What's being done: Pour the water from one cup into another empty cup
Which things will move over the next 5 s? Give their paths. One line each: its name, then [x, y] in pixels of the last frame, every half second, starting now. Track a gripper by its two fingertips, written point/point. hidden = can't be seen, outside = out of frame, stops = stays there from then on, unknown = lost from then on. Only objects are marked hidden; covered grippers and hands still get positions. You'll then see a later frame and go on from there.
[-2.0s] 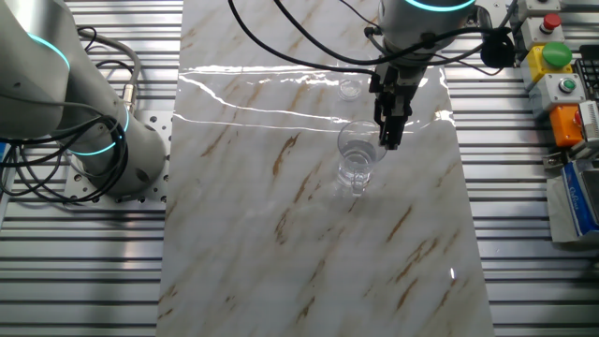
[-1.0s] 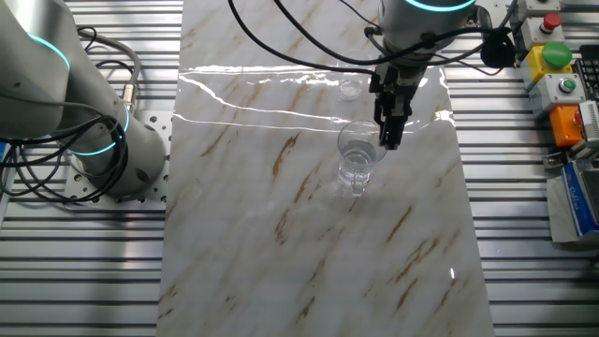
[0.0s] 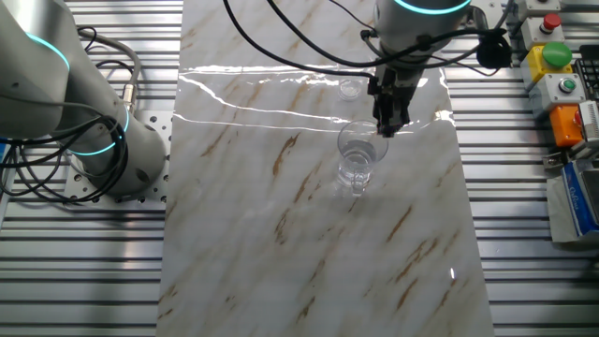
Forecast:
gripper: [380, 111]/[383, 133] [380, 122]/[380, 123] [381, 122]/[381, 122] [381, 122]/[381, 122] [381, 122]/[381, 122] [381, 122]/[381, 122] [381, 122]/[381, 122] [378, 133]/[378, 133] [371, 155]/[371, 155] [372, 165]/[372, 165] [371, 162]/[373, 167]

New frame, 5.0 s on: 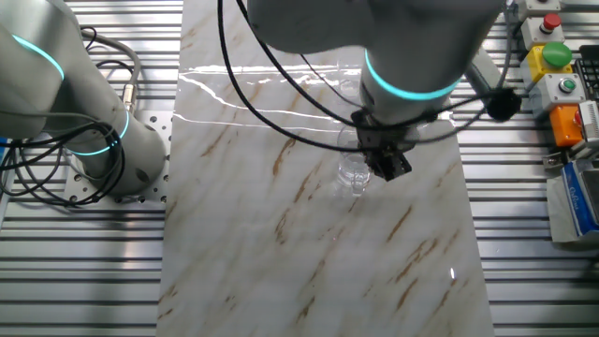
gripper: [371, 162]/[373, 167] [368, 148]/[381, 171] [362, 128]/[394, 169] [360, 129]/[395, 157] [351, 130]/[404, 151] [347, 138]/[403, 145] [349, 135]/[404, 138] [347, 133]/[403, 138] [342, 136]/[398, 135] [344, 133]/[399, 134] [343, 131]/[399, 136]

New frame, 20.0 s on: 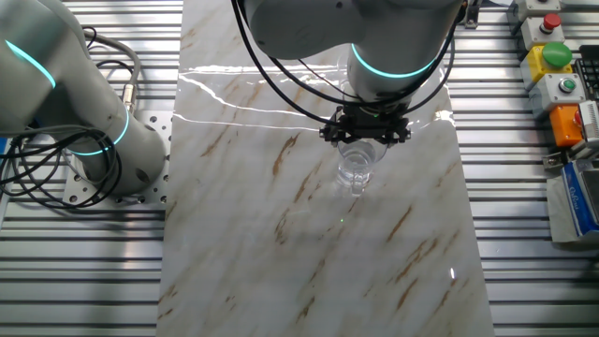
clear glass mug with handle: [358, 157] [356, 153] [358, 152] [361, 145] [368, 132] [375, 121] [372, 114] [366, 112] [361, 110] stops
gripper: [338, 143]/[386, 144] [334, 137]/[384, 139] [337, 136]/[387, 139] [340, 130]/[391, 133] [349, 109]/[401, 112] [355, 100]/[405, 104] [351, 95]/[401, 98] [342, 94]/[392, 97] [340, 93]/[389, 97] [341, 91]/[389, 95] [340, 88]/[388, 93]

